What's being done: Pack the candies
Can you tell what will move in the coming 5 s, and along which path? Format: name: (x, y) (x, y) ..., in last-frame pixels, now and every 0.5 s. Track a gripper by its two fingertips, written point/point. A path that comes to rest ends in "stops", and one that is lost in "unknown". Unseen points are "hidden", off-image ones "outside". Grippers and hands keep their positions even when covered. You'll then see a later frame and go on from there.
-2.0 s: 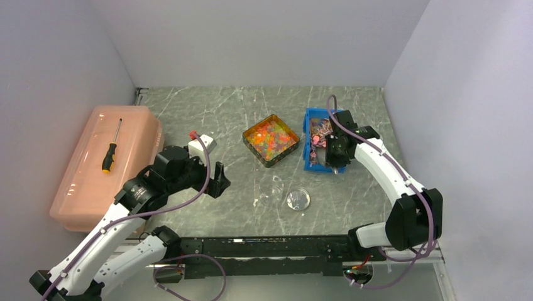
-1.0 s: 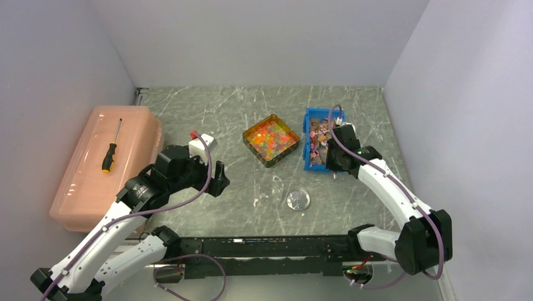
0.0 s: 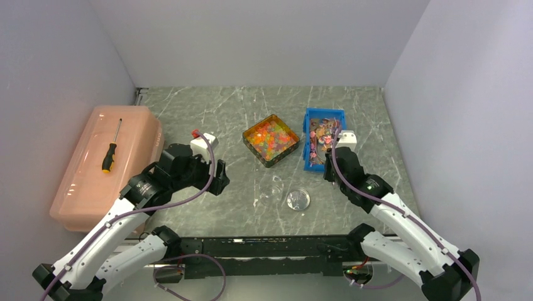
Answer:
metal scoop: (330, 165) (318, 152) (305, 156) (292, 175) (289, 185) (287, 196) (287, 195) (287, 195) (285, 194) (285, 193) (289, 189)
robot's right gripper: (326, 165)/(330, 165) (320, 168)/(324, 168) (310, 172)/(315, 171) (303, 189)/(307, 187) (300, 205)/(303, 202) (298, 208)/(302, 205) (299, 205)/(303, 203) (299, 205)/(303, 203) (298, 203)/(302, 200) stops

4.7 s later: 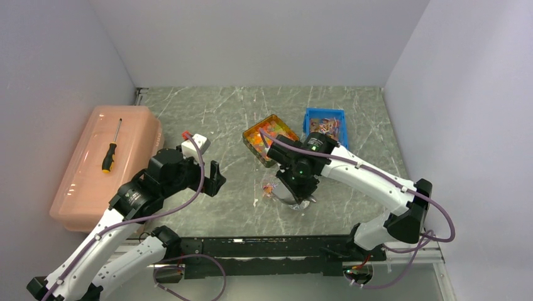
metal scoop: (286, 192) (293, 186) (302, 179) (321, 169) (332, 161) (327, 159) (324, 156) (324, 153) (324, 149) stops
robot's right gripper: (299, 202)/(303, 199) (300, 199)/(304, 197) (313, 190)/(317, 188) (334, 179)/(339, 178) (335, 173)/(340, 173) (330, 171)/(334, 171) (328, 169)/(332, 168) (326, 165)/(330, 164) (325, 163)/(329, 163) (326, 159)/(329, 159) (326, 157)/(330, 157)

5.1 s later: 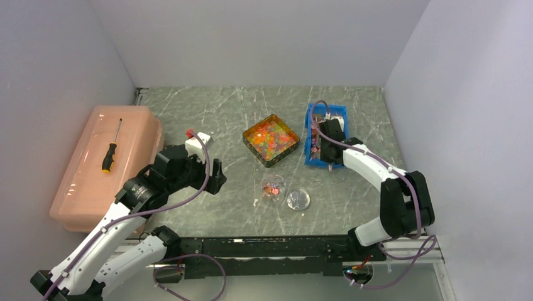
metal scoop: (327, 148) (332, 147) (332, 150) (316, 155) (304, 167) (290, 187) (287, 194) (286, 198) (285, 195) (285, 193) (284, 189)
robot's right gripper: (327, 157)/(330, 157) (332, 155)/(336, 155) (333, 162)/(337, 162) (320, 171)/(325, 171) (313, 185)/(317, 183) (304, 202)/(308, 200) (302, 209)/(306, 206) (298, 210)/(302, 207) (298, 208)/(302, 206) (295, 204)/(299, 202) (295, 202)/(299, 200)

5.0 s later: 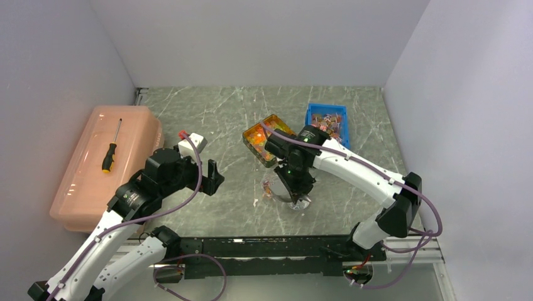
metal scoop: (284, 189) (298, 178) (317, 166) (333, 158) (329, 155) (324, 149) (324, 144) (325, 138) (326, 133) (326, 138) (325, 141)
robot's right gripper: (295, 202)/(299, 200) (304, 192)/(309, 191) (329, 180)/(334, 180) (337, 172)/(342, 172) (332, 166)/(336, 166) (327, 164)/(330, 164) (325, 162)/(329, 162) (324, 152)/(328, 152) (323, 146)/(326, 147) (325, 150)/(329, 150) (325, 153)/(329, 153)

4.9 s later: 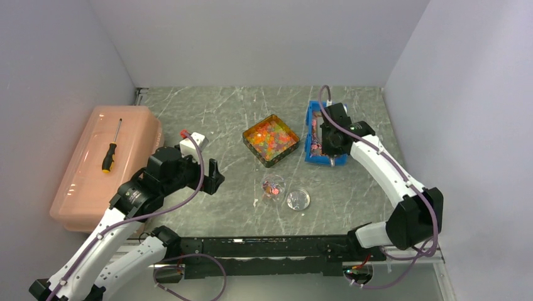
metal scoop: (326, 140) (314, 155) (302, 170) (289, 186) (287, 195) (286, 199) (284, 199) (286, 196) (284, 195) (284, 191) (273, 194)
robot's left gripper: (201, 167)/(224, 177) (201, 167)/(224, 177) (202, 167)/(224, 177) (202, 167)/(224, 177) (202, 167)/(224, 177) (202, 167)/(224, 177) (202, 167)/(224, 177) (202, 168)/(224, 178) (202, 167)/(223, 178) (203, 168)/(224, 178) (212, 171)/(232, 182)
robot's right gripper: (326, 152)/(330, 152) (312, 166)/(316, 165) (305, 180)/(309, 179) (302, 204)/(306, 201) (303, 211)/(307, 208) (302, 213)/(305, 211) (297, 215)/(301, 213) (299, 208)/(304, 207) (296, 207)/(300, 206) (296, 205)/(300, 204) (289, 208)/(292, 205)

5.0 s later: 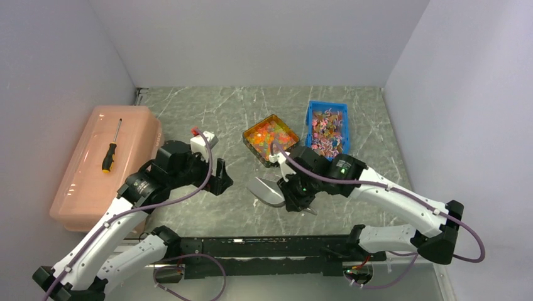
metal scoop: (272, 194) (267, 192) (264, 193) (266, 191) (269, 193) (269, 192) (267, 182) (272, 155) (276, 141) (280, 145) (281, 147)
robot's left gripper: (212, 171)/(232, 181) (223, 177)/(240, 187) (231, 182)/(245, 190) (239, 183)/(242, 185) (244, 186)/(244, 186) (242, 184)/(246, 186) (225, 165)/(241, 171) (207, 158)/(227, 166) (208, 169)/(227, 177) stops
robot's right gripper: (288, 208)/(291, 205) (282, 207)/(284, 203) (277, 206)/(278, 202) (281, 204)/(283, 199) (284, 205)/(286, 200) (285, 205)/(287, 200) (283, 195)/(286, 191) (288, 169)/(291, 166) (287, 151)/(291, 149) stops

